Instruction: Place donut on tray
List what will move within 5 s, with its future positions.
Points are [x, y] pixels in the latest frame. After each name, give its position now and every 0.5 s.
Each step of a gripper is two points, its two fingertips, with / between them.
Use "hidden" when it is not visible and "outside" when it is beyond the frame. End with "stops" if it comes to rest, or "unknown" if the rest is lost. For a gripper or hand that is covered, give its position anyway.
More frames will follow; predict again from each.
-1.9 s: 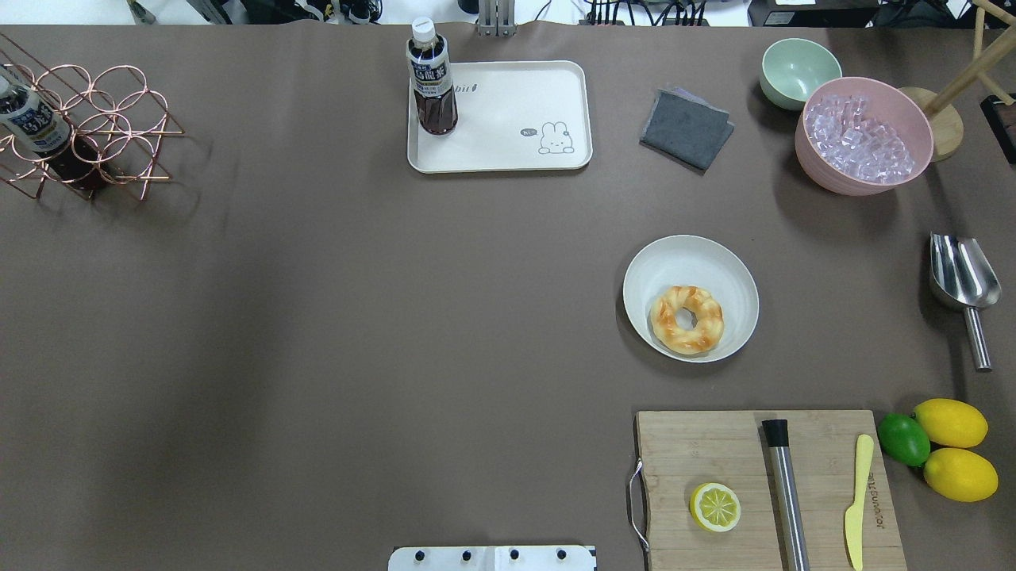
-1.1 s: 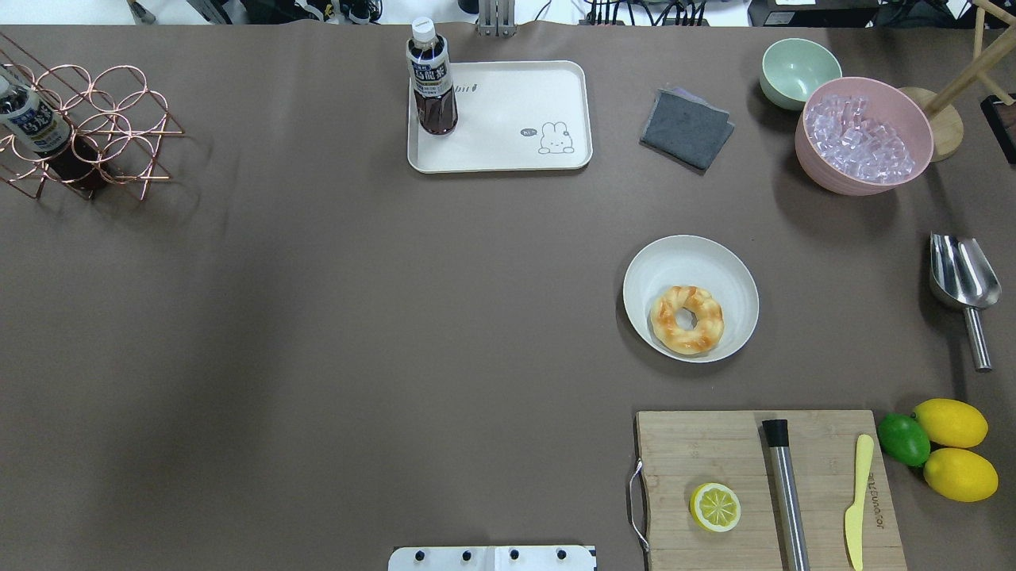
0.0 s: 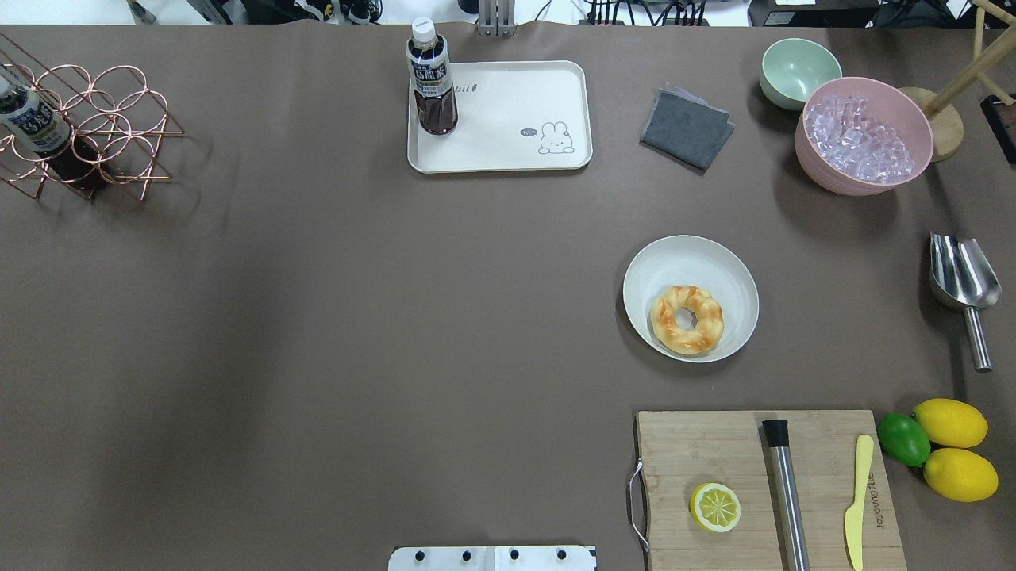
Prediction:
black robot gripper: outside outside outside outside outside outside outside [943, 203]/[946, 213] [780, 234]/[775, 253] [736, 265]/[733, 283] [725, 276]/[724, 292]

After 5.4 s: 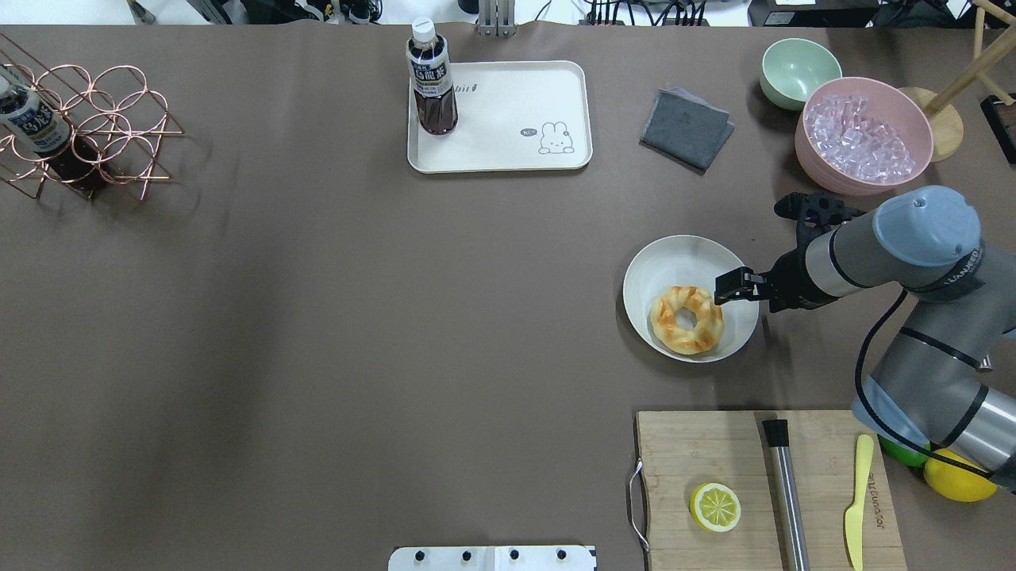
white round plate: [691, 298] [680, 298] [669, 298] [664, 298] [649, 278] [617, 225] [580, 155] [552, 114] [536, 99] [530, 97] [527, 102]
golden ring donut: [686, 319] [675, 319] [665, 319] [659, 319] [644, 299] [612, 246] [574, 174] [546, 133] [532, 118] [524, 116] [521, 119]
black robot gripper: [716, 284]/[716, 300] [721, 289]/[721, 302] [727, 295]/[727, 304] [728, 297]/[729, 305] [714, 278]/[715, 285] [681, 227]/[683, 233] [640, 158]/[643, 165] [608, 119]/[612, 126] [591, 104]/[594, 111] [575, 98]/[586, 108] [557, 93]/[591, 113]

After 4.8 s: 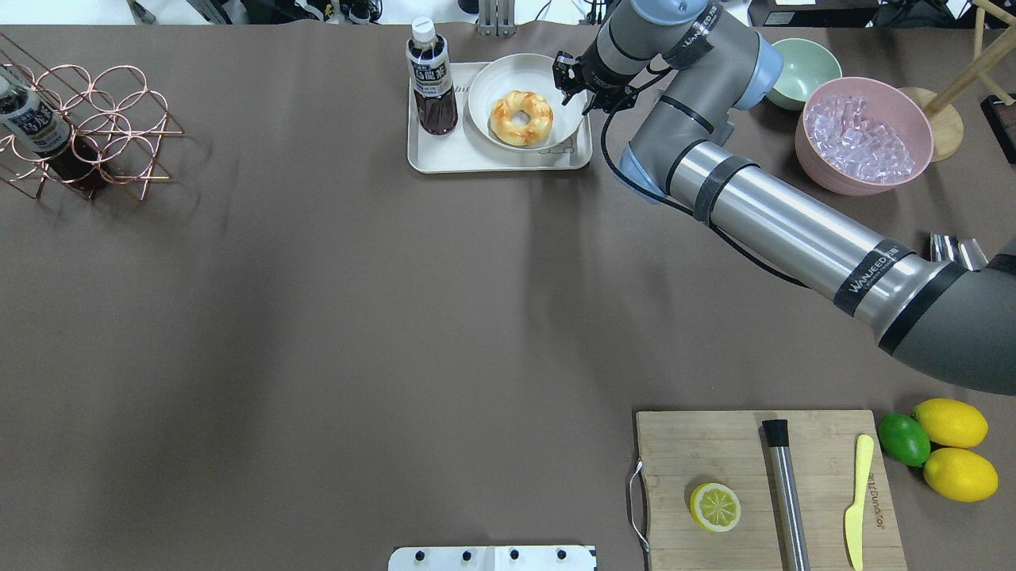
black robot gripper: [564, 98]/[583, 109] [551, 87]/[599, 115] [555, 82]/[607, 111] [602, 93]/[655, 125] [754, 145]/[792, 160] [904, 199]/[919, 201] [1013, 232]/[1014, 235] outside outside outside outside

